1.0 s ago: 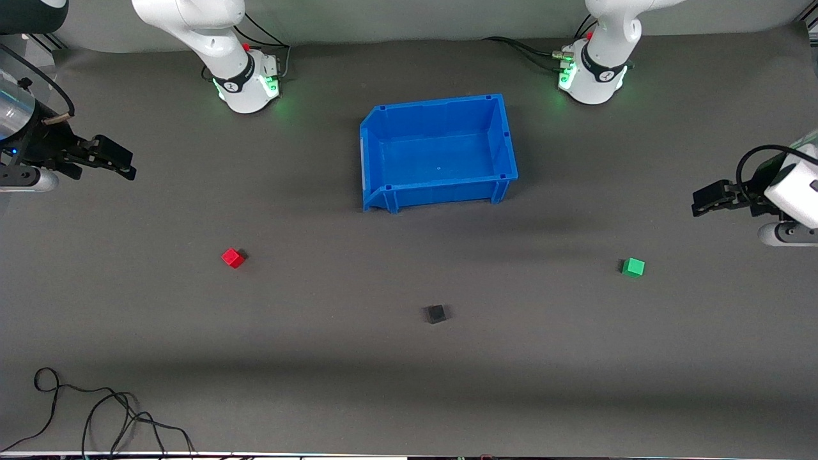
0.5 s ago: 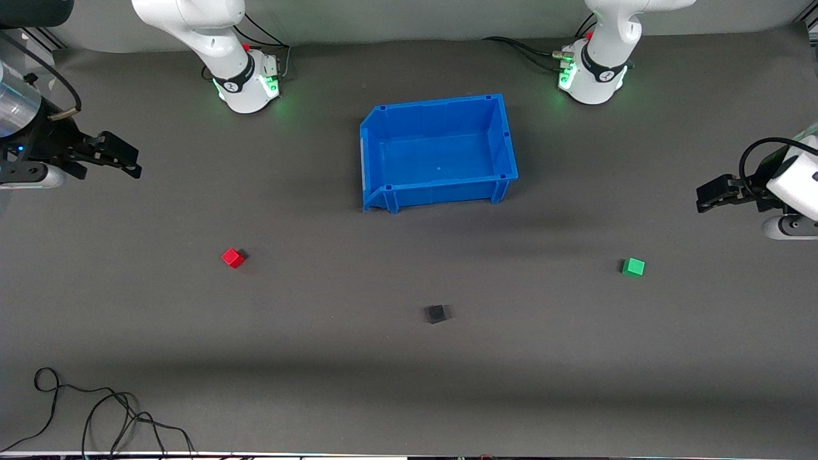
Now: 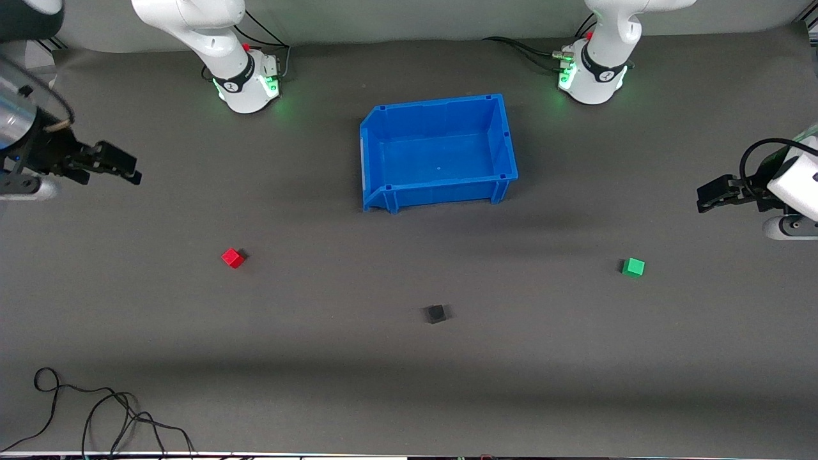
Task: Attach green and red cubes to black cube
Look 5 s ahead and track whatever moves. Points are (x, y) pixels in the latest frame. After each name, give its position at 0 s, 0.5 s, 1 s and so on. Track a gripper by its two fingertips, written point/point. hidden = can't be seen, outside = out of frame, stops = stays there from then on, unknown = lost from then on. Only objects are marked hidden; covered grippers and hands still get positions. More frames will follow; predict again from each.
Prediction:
red cube: (233, 258) (233, 258) (233, 258) (233, 258) (233, 258) (233, 258) (233, 259) (236, 260) (261, 268) (326, 288) (394, 313)
green cube: (633, 267) (633, 267) (633, 267) (633, 267) (633, 267) (633, 267) (633, 267) (633, 267) (635, 272) (615, 289) (567, 309)
robot's left gripper: (702, 208)/(757, 207) (704, 208)/(758, 205) (735, 221)/(765, 191) (742, 238)/(743, 194) (700, 262)/(695, 222) (663, 278)/(663, 242) (642, 281)/(645, 249) (635, 283)/(638, 255) (632, 277)/(633, 265) (629, 304)/(628, 290) (567, 318)/(565, 304)
robot's right gripper: (90, 180)/(138, 180) (103, 208)/(139, 219) (133, 209)/(161, 232) (168, 225)/(192, 251) (201, 245)/(224, 266) (212, 258)/(231, 277) (216, 257)/(234, 275) (226, 262)/(235, 271) (251, 267)/(258, 278) (312, 293)/(315, 307) (389, 311)/(390, 325)

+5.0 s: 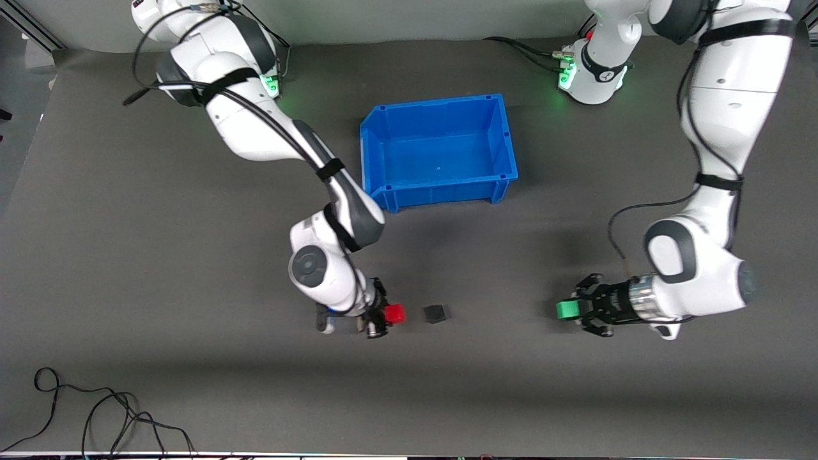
red cube: (394, 313) (417, 312) (416, 315) stops
green cube: (567, 309) (516, 314) (474, 311) (458, 310) (451, 308) stops
robot's left gripper: (567, 318)/(565, 304) (518, 323)/(514, 309) (473, 320)/(470, 306) (457, 319)/(454, 306) (451, 316)/(448, 303) (454, 324)/(448, 296) (493, 336)/(489, 300) (590, 301)/(606, 267) (649, 259)/(679, 234) (682, 223)/(729, 218) (687, 216)/(738, 215)
robot's right gripper: (389, 311)/(390, 325) (414, 309)/(415, 323) (410, 315)/(411, 329) (409, 314)/(410, 330) (405, 305)/(407, 338) (353, 293)/(361, 330) (260, 262)/(283, 294) (181, 230)/(214, 253) (101, 205)/(147, 216) (83, 156)/(130, 162) (86, 169)/(134, 174)

